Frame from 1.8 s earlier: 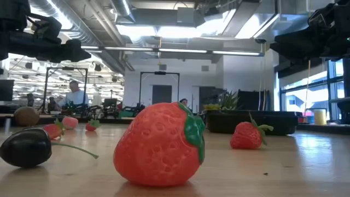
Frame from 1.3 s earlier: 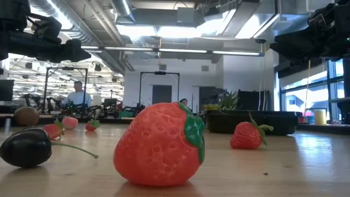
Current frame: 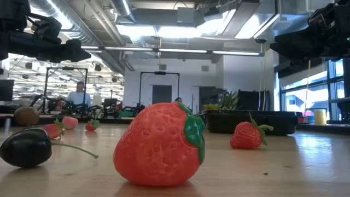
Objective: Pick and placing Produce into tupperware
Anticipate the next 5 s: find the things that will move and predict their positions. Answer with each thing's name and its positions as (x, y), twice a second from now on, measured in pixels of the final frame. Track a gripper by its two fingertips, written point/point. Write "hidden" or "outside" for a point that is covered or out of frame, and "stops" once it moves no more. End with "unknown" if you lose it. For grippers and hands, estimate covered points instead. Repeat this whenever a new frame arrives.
robot's right gripper: (275, 39)/(270, 46) (275, 39)/(270, 46) (277, 25)/(272, 32) (277, 25)/(272, 32) (275, 29)/(270, 37) (261, 17)/(257, 27) (256, 17)/(249, 33) (253, 32)/(250, 52) (297, 73)/(308, 85) (346, 103)/(346, 106) outside

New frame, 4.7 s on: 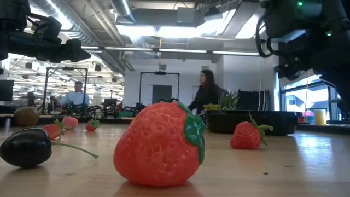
robot's right gripper: outside outside outside outside outside (299, 111)/(298, 112) (262, 97)/(262, 97) (228, 102)/(229, 102) (229, 113)/(229, 112) (233, 113)/(234, 112) (293, 81)/(298, 84)

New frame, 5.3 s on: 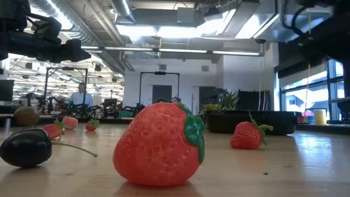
small pink fruit: hidden hidden hidden hidden hidden hidden (294, 100) (286, 101) hidden hidden hidden
robot's right gripper: outside outside outside outside outside outside (311, 101)/(316, 103) (277, 104)/(282, 104) (275, 104)/(281, 105) (269, 101)/(279, 105) (310, 85)/(320, 100)

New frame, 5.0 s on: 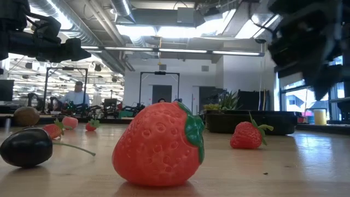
robot's right gripper: (310, 85)/(320, 100) outside outside outside outside outside outside (259, 101)/(264, 104) (230, 107)/(235, 108) (230, 110)/(235, 111) (220, 103)/(227, 107)

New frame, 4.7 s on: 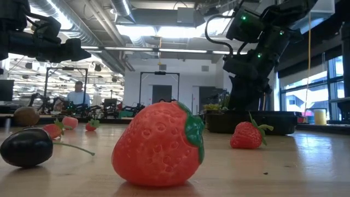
small red strawberry with light green leaves: (248, 135) (248, 135) (248, 135) (248, 135) (248, 135) (248, 135) (248, 135) (246, 130) (241, 122) (236, 111) (228, 92)
robot's right gripper: (229, 109)/(236, 111) (213, 90)/(215, 98) (229, 68)/(220, 82) (226, 53)/(212, 73) (233, 92)/(214, 111) (244, 118)/(227, 128) (252, 132)/(230, 134) (249, 145)/(231, 144) (240, 144)/(233, 144) (229, 115)/(225, 118) (220, 87)/(222, 90)

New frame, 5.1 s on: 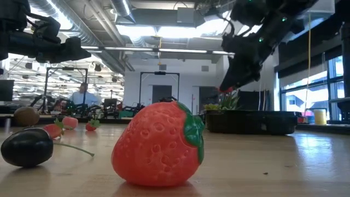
robot's right gripper: (221, 90)/(224, 92) (225, 113)/(229, 114) (223, 114)/(229, 114) (189, 76)/(194, 79) (162, 84)/(167, 88) (144, 104)/(149, 106) (148, 114)/(154, 114) (150, 120)/(155, 119) (148, 125)/(153, 123) (149, 134)/(154, 131) (165, 124)/(166, 123)

